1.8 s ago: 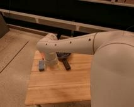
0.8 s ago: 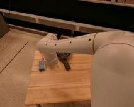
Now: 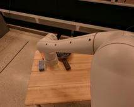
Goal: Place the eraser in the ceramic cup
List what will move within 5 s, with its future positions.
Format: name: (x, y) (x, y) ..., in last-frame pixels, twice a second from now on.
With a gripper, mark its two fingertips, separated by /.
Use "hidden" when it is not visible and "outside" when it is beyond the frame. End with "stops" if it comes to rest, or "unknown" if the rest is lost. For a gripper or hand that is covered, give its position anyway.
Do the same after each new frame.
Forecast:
robot's right gripper: (46, 70)/(60, 69) (46, 70)/(59, 68) (44, 73)/(55, 65) (43, 75)/(53, 66) (52, 67)/(63, 61) (60, 63)/(71, 60) (62, 63)/(74, 61) (62, 65)/(73, 62) (63, 64)/(73, 61) (63, 65)/(72, 62) (60, 61)/(69, 58)

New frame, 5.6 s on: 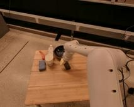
black eraser: (66, 64) (66, 64) (66, 64) (66, 64) (66, 64) (66, 63) (67, 62) (67, 60) (61, 53) (59, 52) (54, 51)
robot's right gripper: (60, 65)/(69, 62) (61, 64)/(70, 61) (61, 64)/(69, 61) (61, 64)/(68, 62) (64, 63)/(66, 62) (64, 62)/(66, 61) (65, 60)/(68, 59) (65, 58)/(67, 57) (58, 52)/(60, 51) (57, 52)/(59, 50) (52, 50)/(53, 49)

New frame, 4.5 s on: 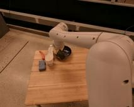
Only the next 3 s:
black eraser: (59, 52) (54, 51) (46, 50) (42, 50) (44, 53) stops
robot's right gripper: (57, 52)/(59, 50) (52, 50)/(53, 49) (43, 50)/(45, 48) (39, 49)/(41, 47) (41, 52)/(43, 50) (42, 52)/(44, 50) (40, 55)/(45, 48)

